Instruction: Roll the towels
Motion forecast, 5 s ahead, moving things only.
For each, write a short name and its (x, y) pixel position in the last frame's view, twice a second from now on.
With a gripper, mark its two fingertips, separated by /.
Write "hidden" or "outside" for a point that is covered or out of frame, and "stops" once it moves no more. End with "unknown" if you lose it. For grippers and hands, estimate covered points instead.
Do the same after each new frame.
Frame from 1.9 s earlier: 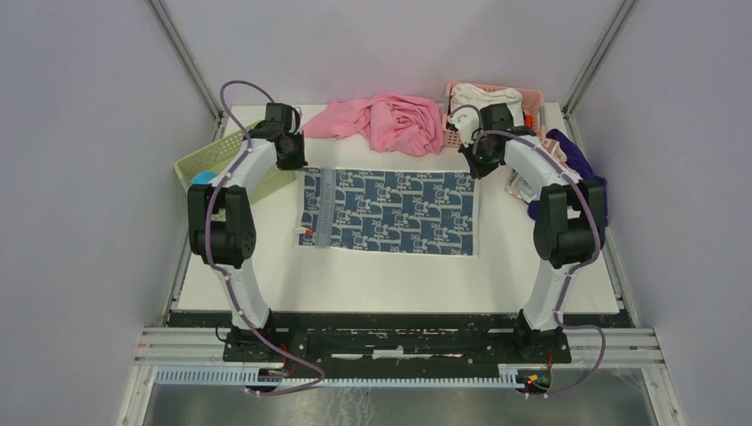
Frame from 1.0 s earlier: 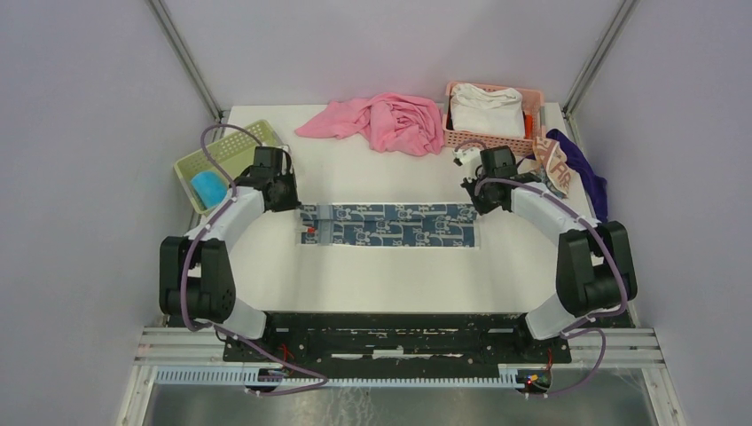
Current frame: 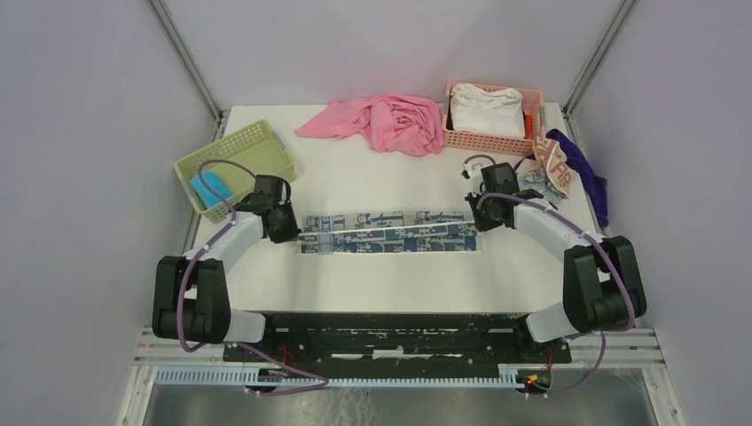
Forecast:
robot's left gripper: (295, 237)/(296, 236) (283, 238)/(299, 230) (292, 238)/(308, 229) (296, 248)/(310, 240) (298, 255)/(306, 249) (296, 242)/(296, 242) (296, 248)/(296, 247) (283, 248)/(296, 239) (311, 219)/(318, 215) (308, 220)/(318, 213) (305, 233)/(317, 225)
robot's right gripper: (478, 225)/(478, 225) (473, 230)/(486, 227) (468, 227)/(483, 227) (458, 230)/(472, 233) (454, 234)/(467, 237) (453, 232)/(466, 236) (453, 232)/(466, 237) (456, 234)/(472, 238) (458, 213)/(471, 218) (464, 212)/(476, 219) (464, 233)/(476, 240)

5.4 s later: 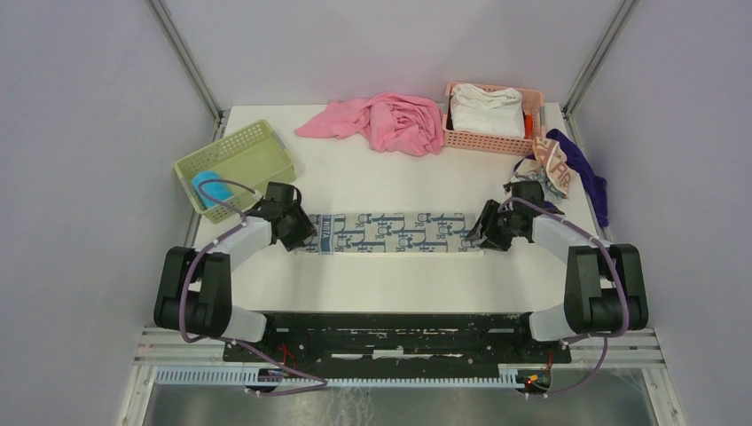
blue and white patterned towel: (390, 233) (390, 234) (390, 234) (391, 235) (427, 231) (423, 232) (409, 233) stops
robot's left gripper: (302, 242)/(314, 234) (289, 218)/(309, 206) (250, 194)/(280, 182) (250, 200)/(282, 188) (280, 201)/(312, 195) (322, 224)/(344, 216) (348, 235)/(359, 229) (357, 235)/(360, 232) (357, 235)/(361, 232) (354, 235)/(362, 230) (340, 230)/(356, 222)
robot's right gripper: (468, 237)/(481, 244) (481, 224)/(496, 228) (472, 234)/(486, 236) (477, 236)/(477, 236) (520, 212)/(520, 212) (468, 212)/(468, 212) (407, 217)/(407, 217) (382, 224)/(382, 224) (375, 230)/(376, 229) (367, 231)/(377, 229) (407, 217)/(418, 216)

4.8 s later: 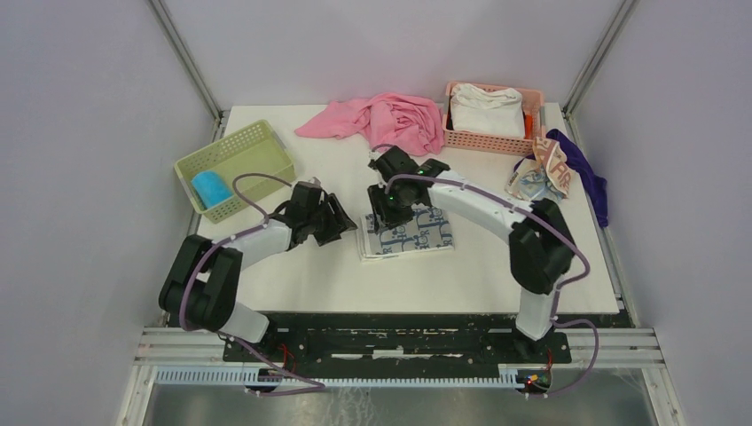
blue and white patterned towel: (407, 234) (405, 233) (397, 233) (389, 234) (387, 235) (387, 236) (389, 237) (390, 237) (391, 237) (394, 238) (398, 240)
robot's left gripper: (341, 235)/(356, 226) (374, 219)/(386, 215) (367, 243)/(372, 239) (360, 214)/(372, 206) (349, 223)/(357, 216) (348, 227)/(358, 218) (354, 248)/(365, 241) (339, 249)/(352, 240) (336, 245)/(350, 237) (341, 229)/(351, 226) (357, 187)/(375, 183)
robot's right gripper: (377, 229)/(389, 226) (423, 227)/(432, 229) (435, 233)/(440, 238) (425, 194)/(429, 199) (414, 203)/(417, 209) (421, 202)/(424, 208) (409, 240)/(413, 246) (422, 234)/(428, 238) (422, 218)/(432, 217) (407, 213)/(417, 212) (414, 252)/(426, 252)

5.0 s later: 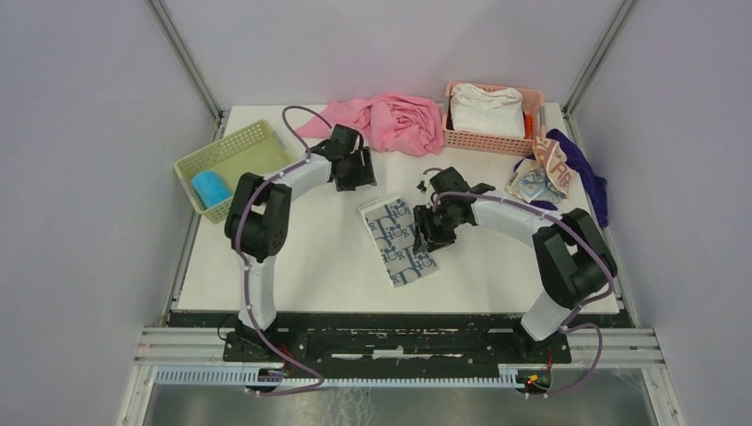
blue and white patterned towel: (398, 240) (393, 238) (380, 232) (382, 228) (384, 224) (384, 224) stops
robot's left gripper: (355, 188)/(375, 183) (359, 231)/(382, 224) (364, 201)/(381, 193) (331, 204)/(354, 191) (327, 256)/(348, 240) (339, 257)/(357, 240) (349, 259)/(364, 242) (347, 253)/(353, 245) (346, 251)/(347, 250) stops
robot's right gripper: (415, 250)/(427, 249) (422, 257)/(439, 255) (383, 264)/(399, 260) (379, 250)/(393, 241) (373, 270)/(383, 256) (376, 263)/(378, 260) (373, 263)/(374, 262) (375, 265)/(376, 264) (364, 266)/(371, 255) (360, 268)/(366, 257) (366, 272)/(373, 261)

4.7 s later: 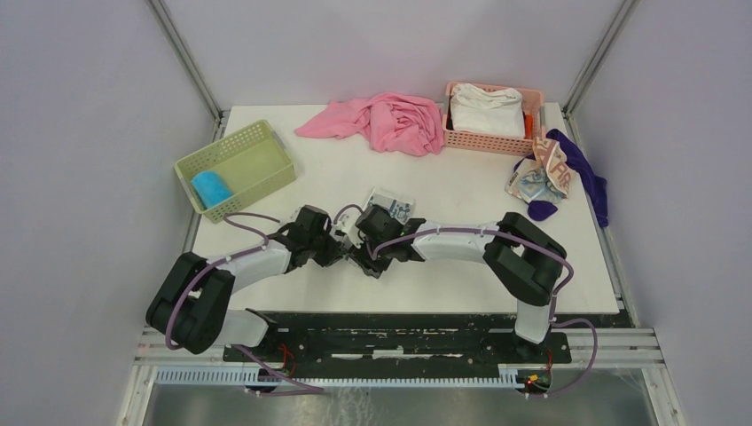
robot's left gripper: (345, 252)/(346, 251) (342, 252)/(343, 251) (335, 252)/(339, 246) (323, 253)/(335, 236) (334, 264)/(344, 249) (346, 253)/(352, 245) (349, 249)/(354, 241) (350, 248)/(355, 240) (350, 247)/(355, 239) (351, 247)/(359, 235) (358, 241)/(364, 233)
robot's right gripper: (366, 273)/(372, 263) (367, 272)/(372, 262) (370, 270)/(370, 270) (373, 265)/(373, 265) (376, 264)/(376, 264) (376, 263)/(376, 263) (375, 249)/(384, 242) (369, 263)/(376, 252) (378, 262)/(384, 252) (378, 262)/(385, 251) (375, 253)/(382, 242)

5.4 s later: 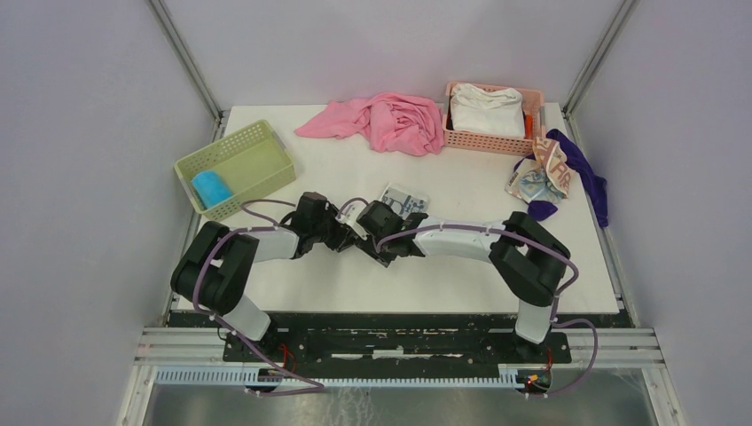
blue and white patterned towel: (391, 219) (390, 217) (377, 233) (376, 236) (377, 236) (378, 235) (381, 238) (385, 236) (384, 235) (385, 232) (391, 227)
robot's left gripper: (358, 240)/(364, 232) (358, 239)/(365, 231) (337, 249)/(352, 233) (331, 260)/(347, 243) (336, 259)/(350, 244) (353, 252)/(361, 243) (355, 251)/(362, 242) (355, 250)/(362, 241) (347, 256)/(359, 239) (346, 256)/(358, 238) (357, 239)/(367, 222)
robot's right gripper: (379, 257)/(386, 245) (379, 249)/(381, 246) (370, 261)/(370, 261) (370, 264)/(370, 264) (373, 261)/(373, 261) (373, 259)/(374, 260) (368, 254)/(380, 243) (374, 269)/(381, 255) (377, 260)/(377, 260) (381, 259)/(381, 259) (383, 253)/(383, 253)

